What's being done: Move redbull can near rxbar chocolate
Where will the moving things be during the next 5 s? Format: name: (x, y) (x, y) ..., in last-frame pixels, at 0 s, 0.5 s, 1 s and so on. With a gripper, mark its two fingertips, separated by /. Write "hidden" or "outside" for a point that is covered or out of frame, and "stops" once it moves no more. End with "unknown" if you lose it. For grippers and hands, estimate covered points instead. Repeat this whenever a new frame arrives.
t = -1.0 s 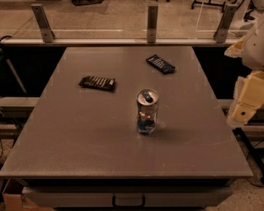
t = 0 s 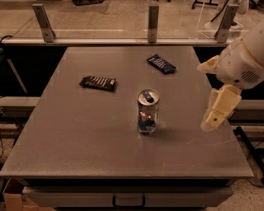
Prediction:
silver and blue Red Bull can: (147, 111) (147, 111) (147, 111) (150, 107) (158, 96) (179, 72) (167, 70) (148, 70) (129, 66) (121, 69) (118, 73)
robot gripper: (205, 129)/(198, 68) (181, 133)/(174, 80) (157, 137)/(150, 92) (143, 132)/(137, 97) (147, 109)/(144, 89) (165, 81)/(163, 67) (154, 77)/(153, 65) (136, 76)/(135, 65) (118, 71)/(118, 61) (110, 74)/(110, 65) (108, 77)/(108, 68)

